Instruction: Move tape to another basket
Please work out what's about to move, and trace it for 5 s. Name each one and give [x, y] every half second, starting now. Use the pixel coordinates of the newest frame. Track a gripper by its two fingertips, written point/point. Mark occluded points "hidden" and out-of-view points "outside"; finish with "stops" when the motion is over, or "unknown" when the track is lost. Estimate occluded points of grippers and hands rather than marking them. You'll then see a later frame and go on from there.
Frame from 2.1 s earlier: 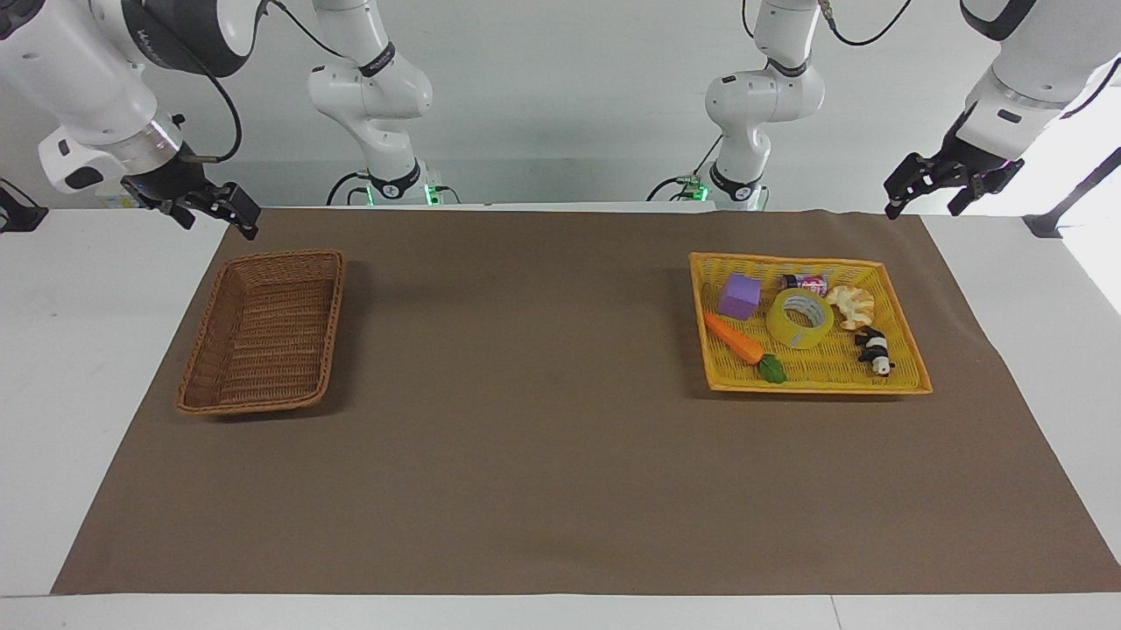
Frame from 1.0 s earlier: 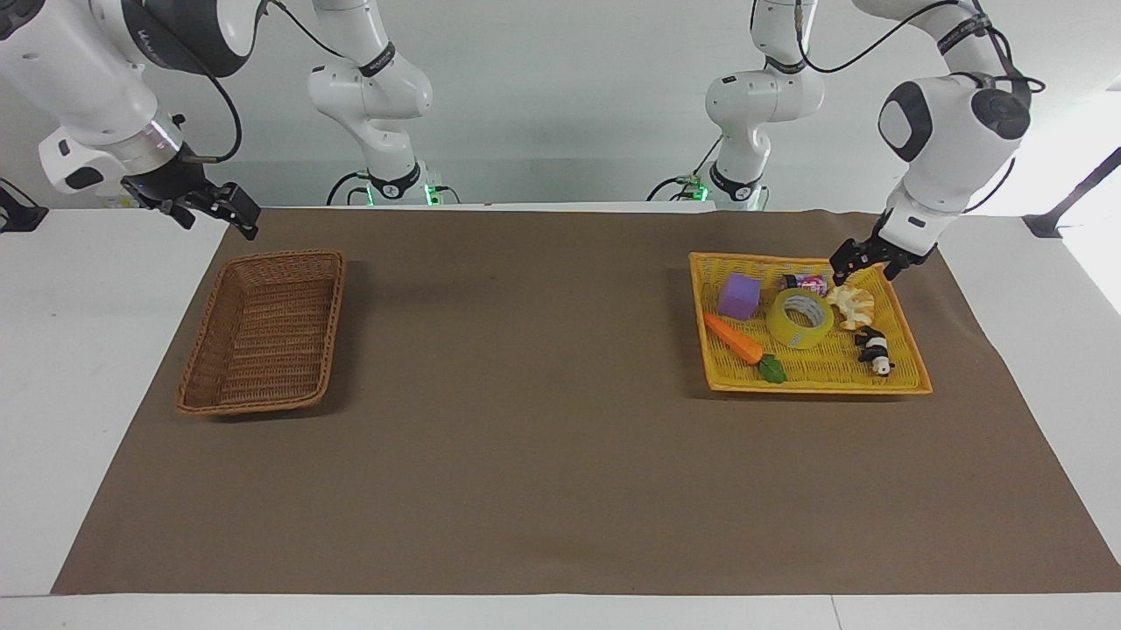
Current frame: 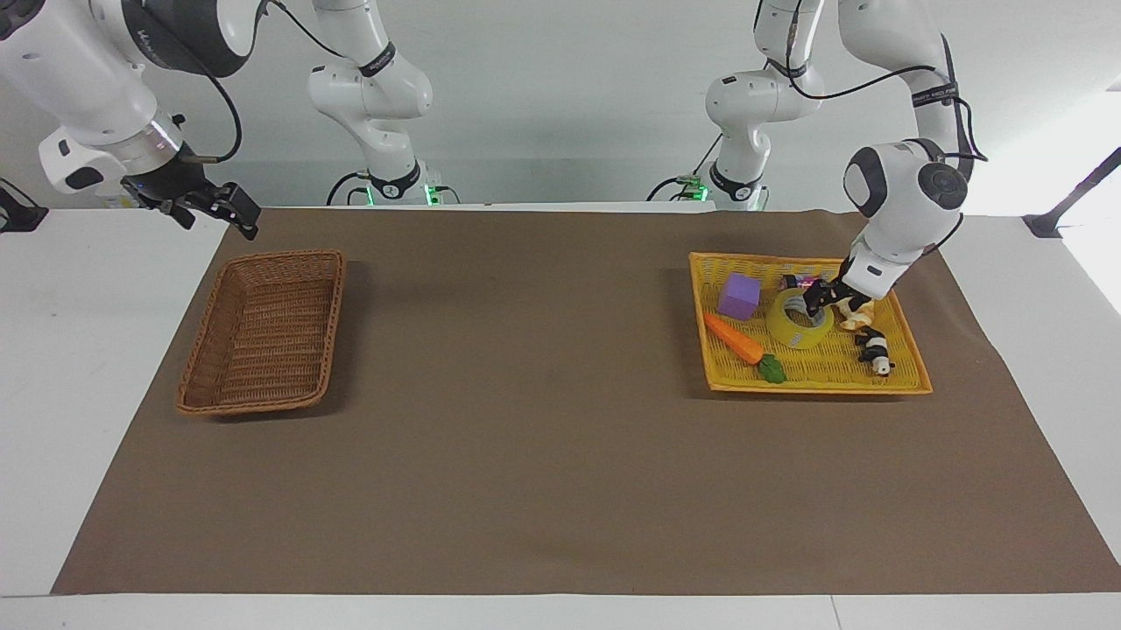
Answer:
yellow tape roll: [801, 319] [801, 319] [801, 319] [806, 316] [819, 305] [736, 294] [639, 271] [627, 268] stops
robot's left gripper: [812, 315]/[851, 309] [802, 319]/[838, 315] [797, 323]/[831, 319] [814, 323]/[825, 321] [835, 311]/[845, 310] [729, 304]/[739, 306] [646, 286]/[656, 289] [640, 285]/[650, 289] stops
robot's right gripper: [192, 224]/[251, 234] [192, 224]/[251, 234] [192, 224]/[251, 234] [192, 224]/[251, 234] [192, 224]/[251, 234] [192, 224]/[251, 234] [230, 235]/[288, 226] [350, 236]/[383, 204] [492, 273]/[520, 232] [571, 277]/[604, 243] [583, 278]/[617, 247]

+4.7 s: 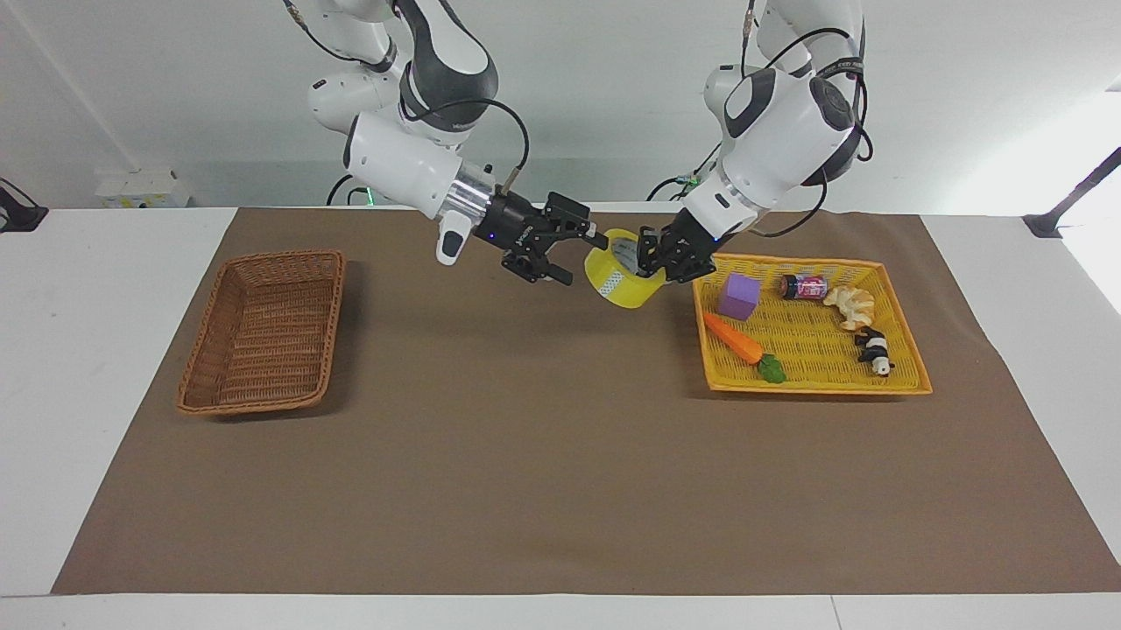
yellow tape roll: [625, 268] [625, 268] [625, 268] [627, 268] [606, 269] [508, 275] [370, 279] [288, 287] [286, 305] stops
robot's left gripper: [637, 285]/[647, 289] [636, 285]/[646, 289] [636, 285]/[646, 289] [638, 284]/[648, 288] [627, 276]/[655, 283] [678, 237]/[728, 247] [809, 263]/[859, 264] [895, 260]/[943, 256] [884, 259]/[933, 256] [884, 237]/[938, 234] [881, 234]/[938, 231]
robot's right gripper: [573, 279]/[606, 246] [584, 277]/[618, 246] [589, 276]/[619, 249] [597, 274]/[618, 256] [595, 271]/[615, 253] [477, 288]/[493, 270] [320, 278]/[329, 261] [260, 290]/[269, 275] [262, 307]/[271, 294] stops

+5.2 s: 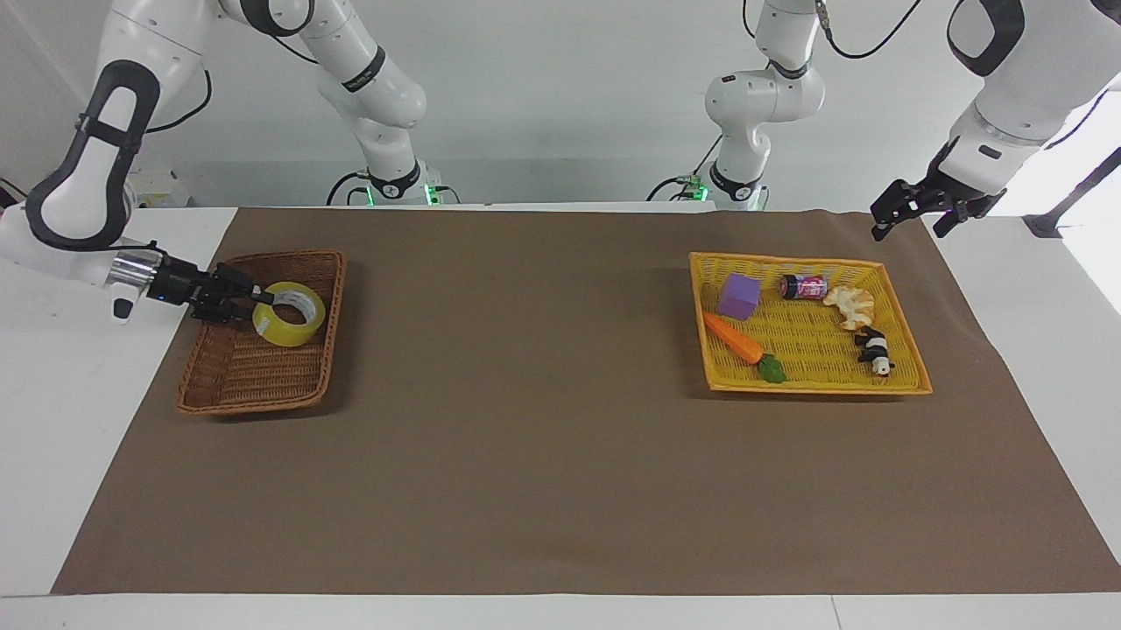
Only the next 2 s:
robot's right gripper: [261, 317]/[273, 301] [219, 326]/[248, 303] [181, 301]/[235, 283] [215, 235]/[272, 233] [215, 234]/[277, 234]

